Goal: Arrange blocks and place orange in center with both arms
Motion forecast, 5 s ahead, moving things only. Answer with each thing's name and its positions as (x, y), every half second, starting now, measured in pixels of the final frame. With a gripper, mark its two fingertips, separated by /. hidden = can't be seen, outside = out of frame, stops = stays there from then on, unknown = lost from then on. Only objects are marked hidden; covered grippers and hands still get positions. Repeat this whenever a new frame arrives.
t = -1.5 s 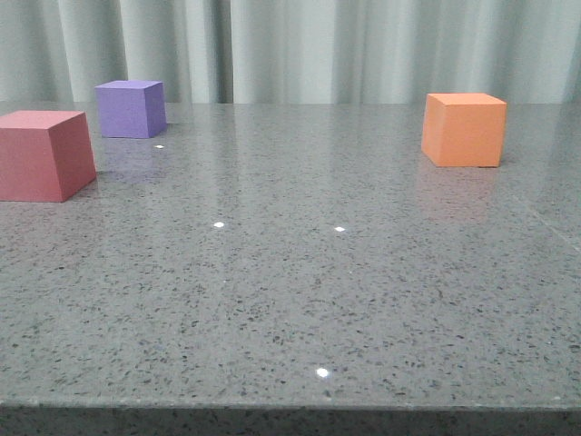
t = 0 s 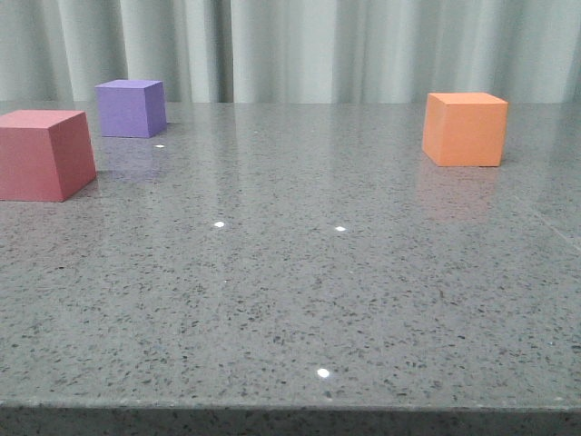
orange block: (465, 129) (465, 129) (465, 129) (465, 129) (465, 129) (465, 129) (429, 94) (326, 66) (251, 107) (242, 125) (241, 125)
robot's right gripper: outside outside outside outside (455, 57)/(518, 60) (443, 101)/(502, 103) (429, 93)/(475, 98) (293, 27)/(342, 36) (223, 95)/(270, 100) (215, 104)/(276, 109) (246, 8)/(311, 13)

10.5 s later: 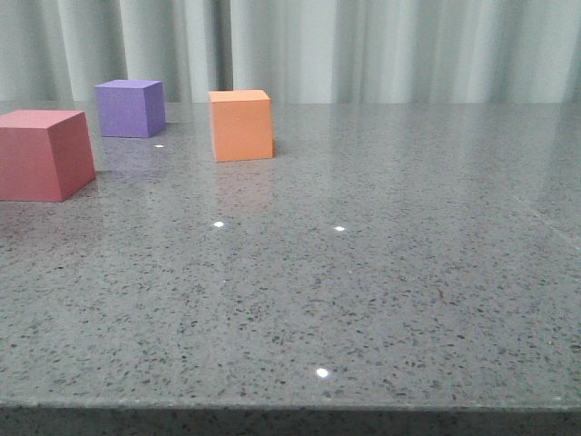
orange block: (241, 125) (241, 125) (241, 125) (241, 125) (241, 125) (241, 125) (241, 125) (227, 102) (169, 29) (86, 32) (77, 81)
robot's left gripper: outside outside outside (217, 17)/(274, 7) (206, 46)/(262, 39) (208, 78)/(262, 74) (208, 106)/(260, 104) (213, 99)/(249, 99) outside outside (56, 55)/(94, 56)

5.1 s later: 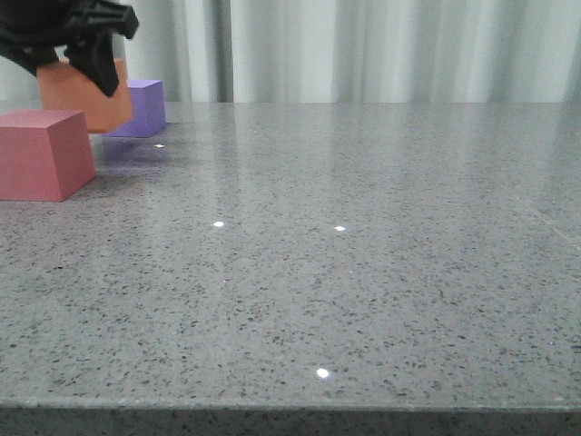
orange block: (85, 96) (97, 124) stops
robot's left gripper: (64, 71)/(101, 72) (79, 104)/(114, 106) (71, 112)/(127, 113) outside/(71, 2) outside outside outside outside outside outside outside

